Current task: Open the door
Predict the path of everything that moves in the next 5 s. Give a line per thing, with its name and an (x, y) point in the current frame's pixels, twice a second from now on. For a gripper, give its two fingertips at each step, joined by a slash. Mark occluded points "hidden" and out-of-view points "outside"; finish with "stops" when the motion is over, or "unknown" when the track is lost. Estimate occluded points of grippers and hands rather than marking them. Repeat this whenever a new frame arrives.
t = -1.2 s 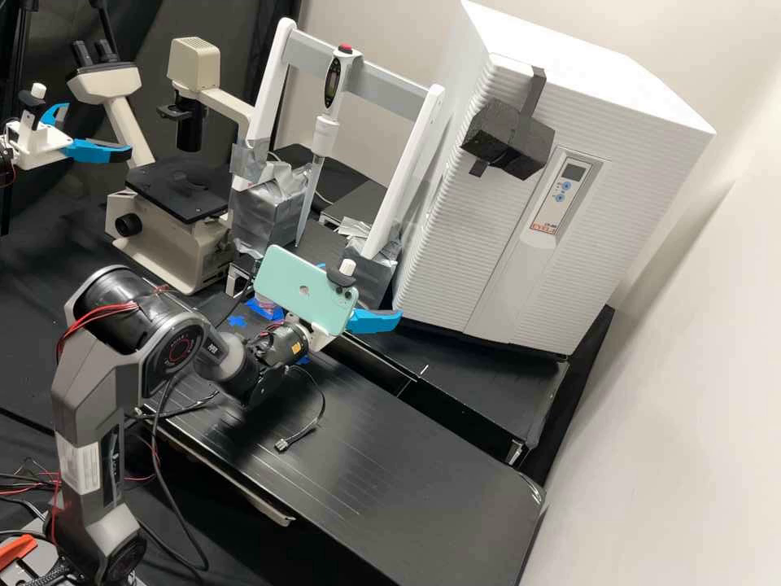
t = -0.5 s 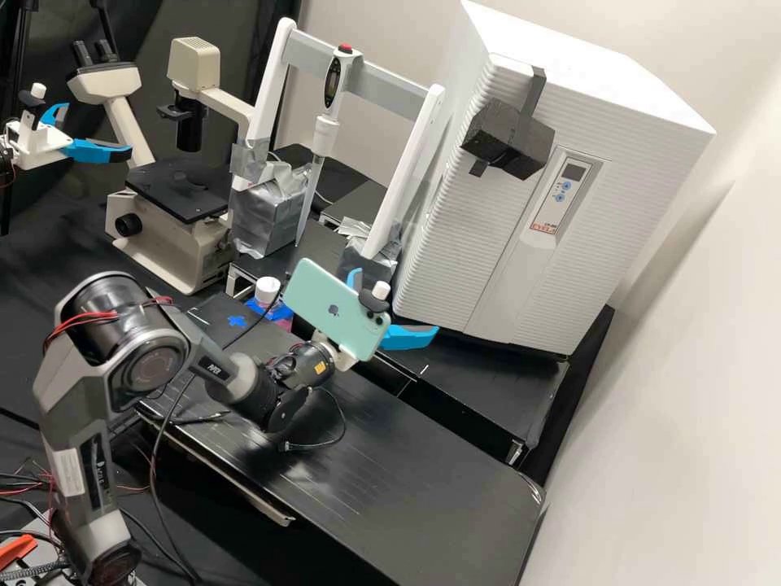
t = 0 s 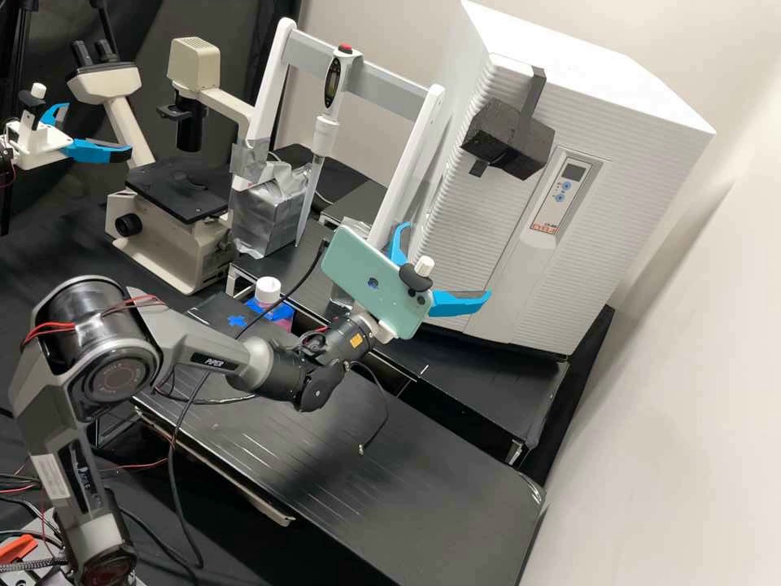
right gripper: (409, 225)/(491, 292) (421, 198)/(502, 261) (432, 189)/(512, 254) (428, 183)/(510, 247) (434, 186)/(512, 248) (438, 187)/(509, 239) (441, 188)/(499, 228) (441, 188)/(491, 221) (441, 188)/(485, 216) (443, 194)/(483, 220) (454, 219)/(484, 243)

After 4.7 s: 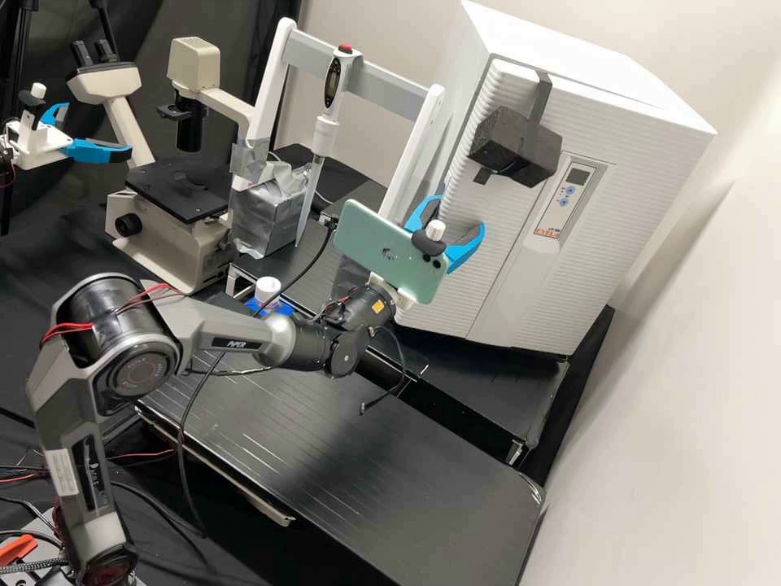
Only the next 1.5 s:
white incubator door: (548, 214) (558, 228) (567, 238) (575, 248)
right gripper: (444, 198)/(482, 223) (460, 233)/(486, 256) (405, 219)/(444, 249) (350, 204)/(401, 241)

